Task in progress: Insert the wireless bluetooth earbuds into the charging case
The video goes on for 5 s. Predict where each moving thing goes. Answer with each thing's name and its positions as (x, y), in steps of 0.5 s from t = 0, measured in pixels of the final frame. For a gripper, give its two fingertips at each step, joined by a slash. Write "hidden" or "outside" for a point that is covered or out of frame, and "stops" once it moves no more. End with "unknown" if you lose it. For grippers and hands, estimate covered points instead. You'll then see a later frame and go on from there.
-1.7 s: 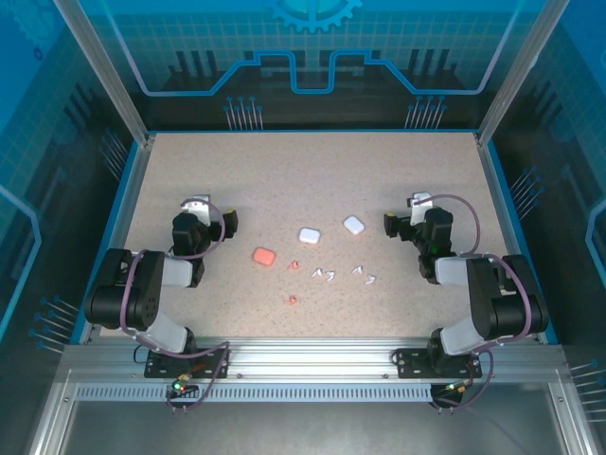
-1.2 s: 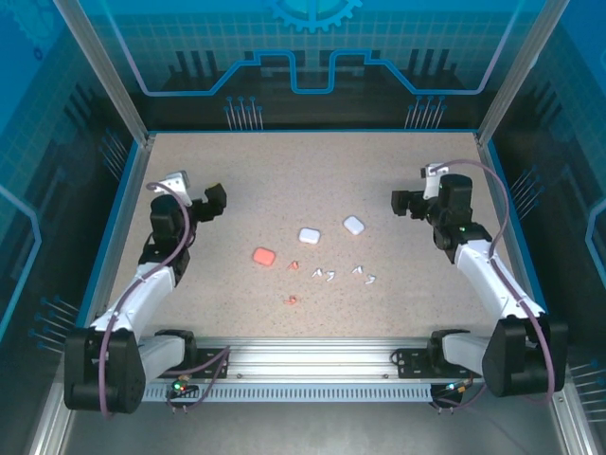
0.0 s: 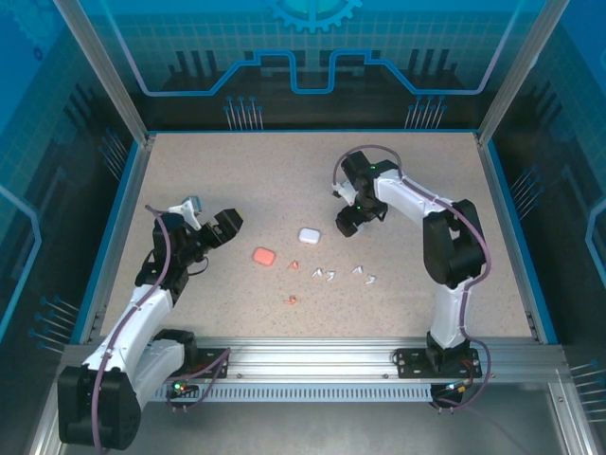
white charging case: (353, 225) (353, 225) (353, 225) hidden hidden hidden (345, 227) (344, 226) (342, 225) (340, 223) (337, 218)
robot's left gripper: (219, 227)/(239, 215) (219, 227)/(239, 215) (219, 228)/(239, 215) (219, 227)/(239, 215) (235, 224)/(252, 214) (295, 218)/(303, 214) (327, 225)/(337, 227) (335, 229)/(344, 231) (340, 230)/(346, 231) (340, 230)/(344, 231) (333, 220)/(337, 222)
robot's right gripper: (348, 231)/(367, 216) (348, 235)/(364, 222) (349, 235)/(363, 223) (350, 234)/(360, 225) (351, 228)/(362, 219) (348, 230)/(358, 217) (344, 233)/(352, 218) (341, 236)/(350, 220) (339, 236)/(347, 220) (339, 237)/(348, 219) (338, 245)/(359, 211)

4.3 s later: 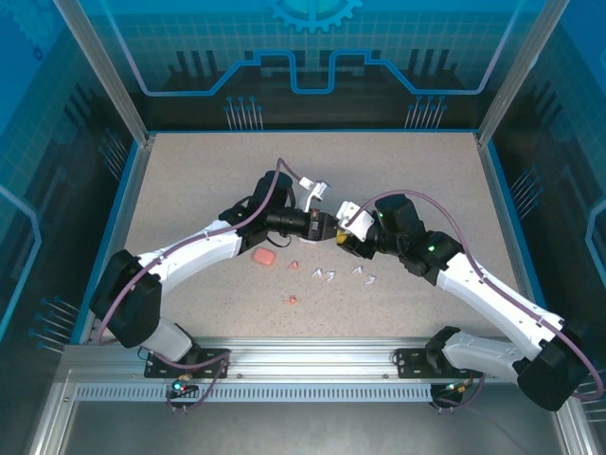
white charging case: (341, 225) (339, 221) (331, 210) (330, 203) (331, 202) (331, 200) (330, 198) (328, 197) (326, 216) stops
robot's left gripper: (340, 230)/(344, 231) (338, 227)/(342, 228) (327, 211)/(329, 215) (330, 202)/(332, 209) (330, 202)/(331, 209) (329, 202)/(331, 209) (329, 201)/(331, 207) (329, 201)/(331, 208) (324, 221)/(326, 228) stops
robot's right gripper: (340, 236)/(348, 220) (335, 244)/(354, 211) (345, 239)/(370, 207) (341, 219)/(364, 191) (340, 205)/(359, 181) (340, 201)/(358, 179) (340, 195)/(358, 173) (340, 187)/(359, 167) (370, 186)/(398, 177) (373, 249)/(394, 252) (373, 274)/(387, 276)

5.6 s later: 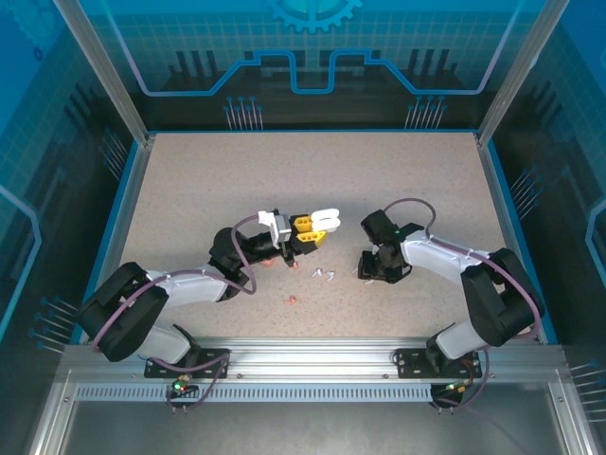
robot's right gripper: (365, 276)/(377, 277) (359, 274)/(371, 274) (350, 268)/(362, 268) (356, 270)/(368, 269) (355, 275)/(366, 274) (356, 275)/(364, 275) (359, 274)/(367, 273) (360, 251)/(368, 250) (353, 217)/(361, 213) (339, 215)/(347, 209) (339, 213)/(347, 207)

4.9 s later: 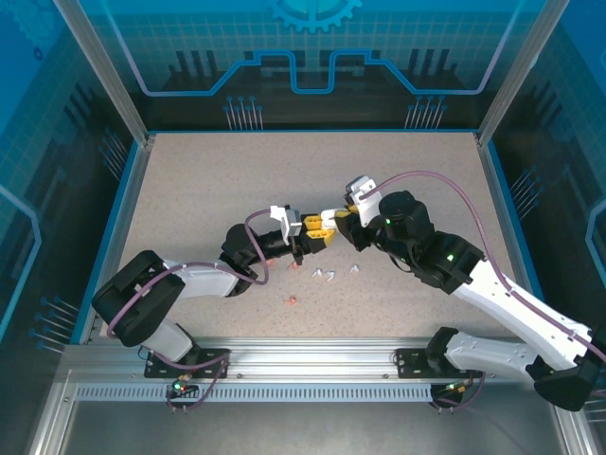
white charging case: (334, 220) (334, 220) (334, 219) (333, 219) (333, 218) (331, 216) (322, 213) (316, 209) stops
white earbud 1: hidden hidden hidden (329, 220) (329, 220) (326, 219) (319, 216) (312, 213) stops
robot's left gripper: (332, 224)/(334, 230) (332, 224)/(334, 230) (332, 224)/(334, 230) (332, 223)/(334, 229) (332, 223)/(334, 229) (328, 219)/(331, 226) (320, 216)/(323, 223) (312, 213)/(316, 219) stops
robot's right gripper: (339, 213)/(346, 208) (339, 213)/(347, 207) (339, 216)/(346, 210) (337, 219)/(347, 212) (345, 210)/(368, 199) (366, 221)/(392, 215) (372, 250)/(396, 253) (354, 265)/(378, 267) (346, 264)/(367, 264) (342, 265)/(358, 264) (336, 262)/(351, 261)

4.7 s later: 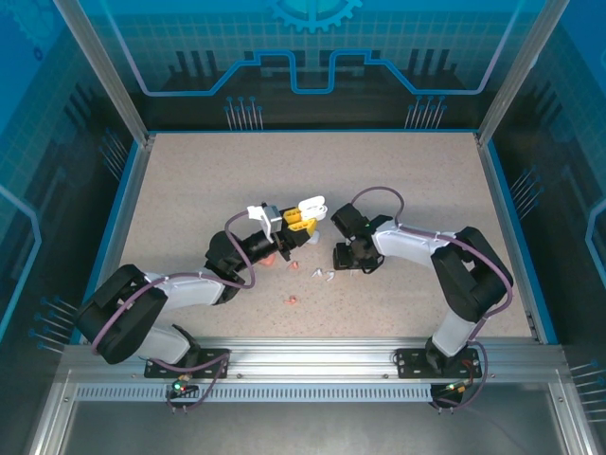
white charging case: (312, 209) (312, 209) (312, 209) (312, 209) (312, 209) (312, 209) (321, 211) (330, 212) (336, 211) stops
white earbud 1: (309, 213) (309, 213) (309, 213) (309, 213) (309, 213) (309, 213) (318, 215) (328, 217) (333, 217) hidden hidden
white earbud 2: (354, 269) (354, 270) (354, 270) (353, 270) (351, 270) hidden hidden hidden (340, 209) stops
robot's left gripper: (311, 213)/(314, 219) (311, 214)/(314, 219) (310, 214)/(314, 220) (310, 214)/(314, 220) (310, 214)/(314, 220) (310, 214)/(314, 220) (316, 216)/(319, 222) (329, 219)/(333, 224) (334, 219)/(339, 224) stops
robot's right gripper: (341, 264)/(356, 264) (340, 262)/(356, 261) (344, 265)/(358, 264) (349, 268)/(362, 267) (351, 270)/(361, 269) (354, 268)/(362, 267) (355, 231)/(363, 230) (348, 206)/(355, 204) (338, 209)/(346, 206) (333, 212)/(341, 209) (334, 212)/(342, 209)

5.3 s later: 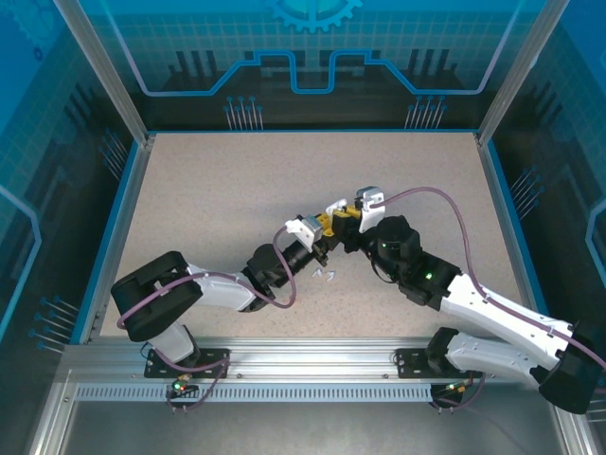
robot's right gripper: (335, 212)/(344, 209) (337, 214)/(345, 210) (340, 220)/(348, 217) (337, 222)/(346, 219) (333, 224)/(342, 220) (334, 221)/(346, 217) (337, 213)/(355, 207) (346, 224)/(356, 221) (341, 234)/(347, 232) stops

